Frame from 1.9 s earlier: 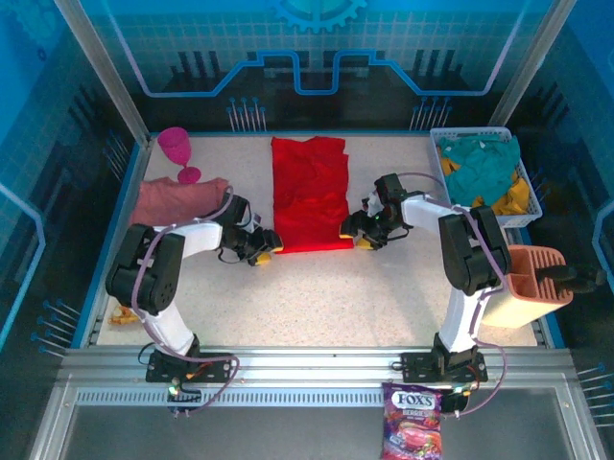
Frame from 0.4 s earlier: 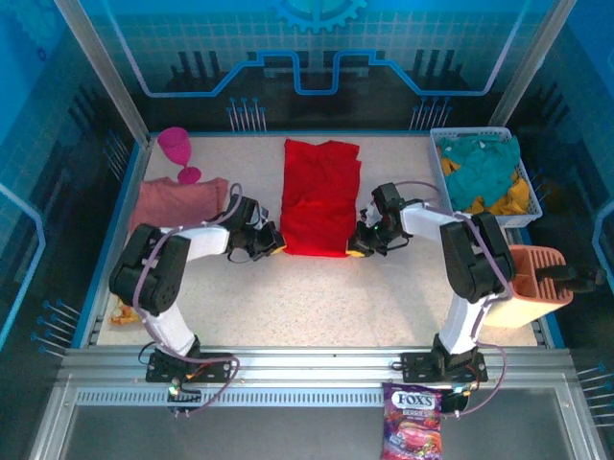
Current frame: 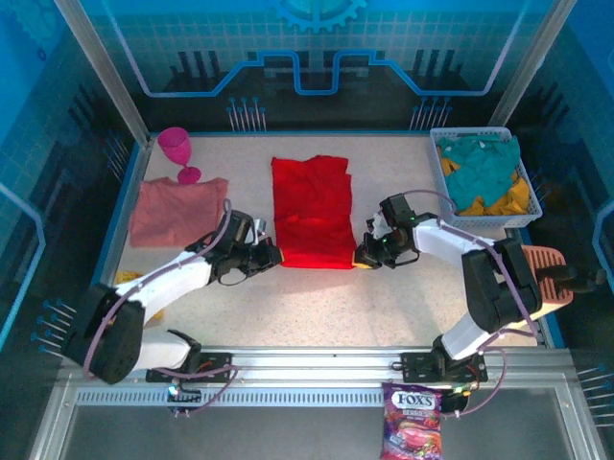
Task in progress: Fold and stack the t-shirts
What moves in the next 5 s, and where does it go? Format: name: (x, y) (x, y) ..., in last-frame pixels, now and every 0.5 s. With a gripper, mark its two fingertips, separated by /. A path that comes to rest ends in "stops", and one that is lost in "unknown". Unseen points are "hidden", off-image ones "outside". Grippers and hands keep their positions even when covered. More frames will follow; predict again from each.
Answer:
red t-shirt: (313, 214) (305, 232) (307, 244) (305, 231) (305, 224) (304, 217) (301, 209) (298, 206) stops
robot's left gripper: (281, 259)/(281, 259) (274, 280)/(274, 280) (271, 293)/(272, 293) (269, 256)/(269, 256) (270, 218)/(270, 217) (268, 199)/(268, 198) (262, 191)/(262, 190) (248, 181)/(261, 167) (263, 179)/(274, 167) (272, 181)/(281, 168) (252, 165)/(265, 151)
robot's right gripper: (355, 263)/(355, 264) (359, 276)/(359, 276) (359, 281)/(359, 281) (350, 242)/(351, 242) (343, 205)/(344, 205) (334, 185)/(335, 185) (326, 175)/(326, 176) (313, 166)/(336, 176) (311, 178)/(333, 187) (299, 214)/(318, 224) (303, 205)/(322, 214)

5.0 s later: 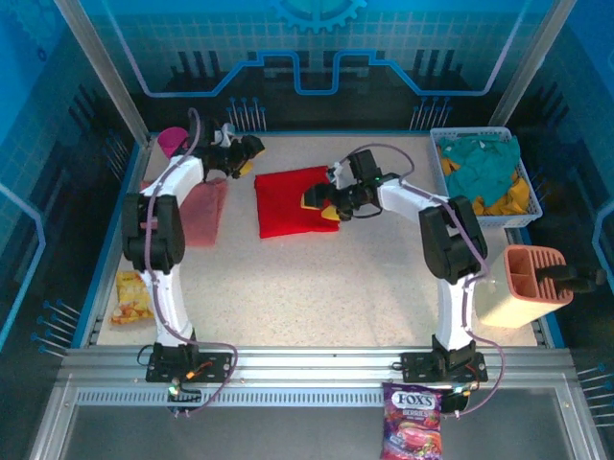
red t-shirt: (297, 202) (297, 202) (297, 202) (297, 202) (299, 202) (298, 202) (280, 207) (236, 211) (208, 204) (196, 197) (190, 201)
robot's left gripper: (252, 166)/(265, 151) (242, 208)/(260, 196) (255, 211)/(271, 202) (258, 210)/(272, 201) (264, 206)/(273, 201) (275, 201)/(276, 201) (255, 194)/(255, 194) (213, 196)/(213, 196) (195, 185)/(196, 185) (187, 178)/(187, 178) (170, 181)/(170, 181)
robot's right gripper: (303, 206)/(322, 215) (334, 186)/(352, 197) (339, 200)/(357, 212) (344, 200)/(361, 212) (345, 201)/(363, 213) (348, 202)/(365, 214) (349, 205)/(365, 218) (340, 222)/(358, 234) (337, 228)/(356, 239) stops

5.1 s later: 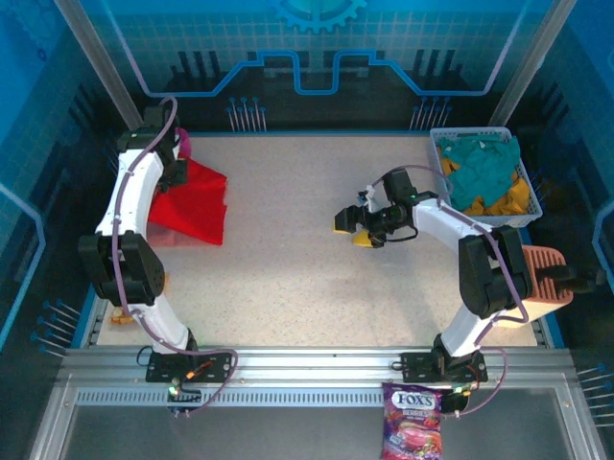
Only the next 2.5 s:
robot's left gripper: (167, 182)/(168, 182) (156, 184)/(157, 184) (130, 193)/(165, 192) (128, 182)/(166, 178) (181, 221)/(215, 218) (196, 221)/(227, 219)
robot's right gripper: (333, 231)/(352, 241) (327, 236)/(346, 246) (323, 241)/(342, 250) (324, 237)/(346, 246) (368, 206)/(400, 204) (399, 220)/(432, 217)

